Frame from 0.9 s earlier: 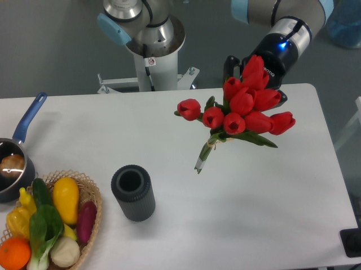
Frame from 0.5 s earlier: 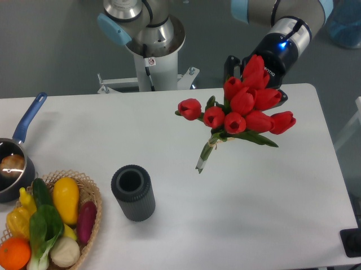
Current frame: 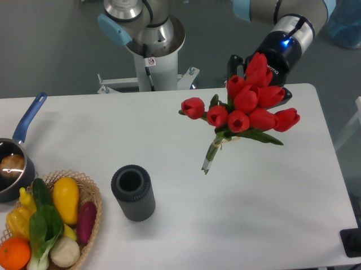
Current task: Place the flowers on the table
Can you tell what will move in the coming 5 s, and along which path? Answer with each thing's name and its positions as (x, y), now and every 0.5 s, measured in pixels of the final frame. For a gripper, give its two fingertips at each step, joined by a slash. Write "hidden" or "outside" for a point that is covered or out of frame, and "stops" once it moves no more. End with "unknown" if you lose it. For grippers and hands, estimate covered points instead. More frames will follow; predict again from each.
bouquet of red tulips: (244, 110) (236, 124) (234, 141) (221, 151) (209, 151) (202, 156) (198, 162) (198, 168) (201, 173) (202, 178) (202, 181)
gripper: (238, 118)/(227, 111) (240, 130)/(229, 124) (245, 140)/(234, 135) (234, 142)/(225, 138) (221, 139)/(213, 135) (208, 146)/(202, 141) (205, 154)/(198, 149) (205, 160)/(198, 154) (209, 165)/(201, 157) (213, 171)/(202, 161) (225, 176)/(202, 155)

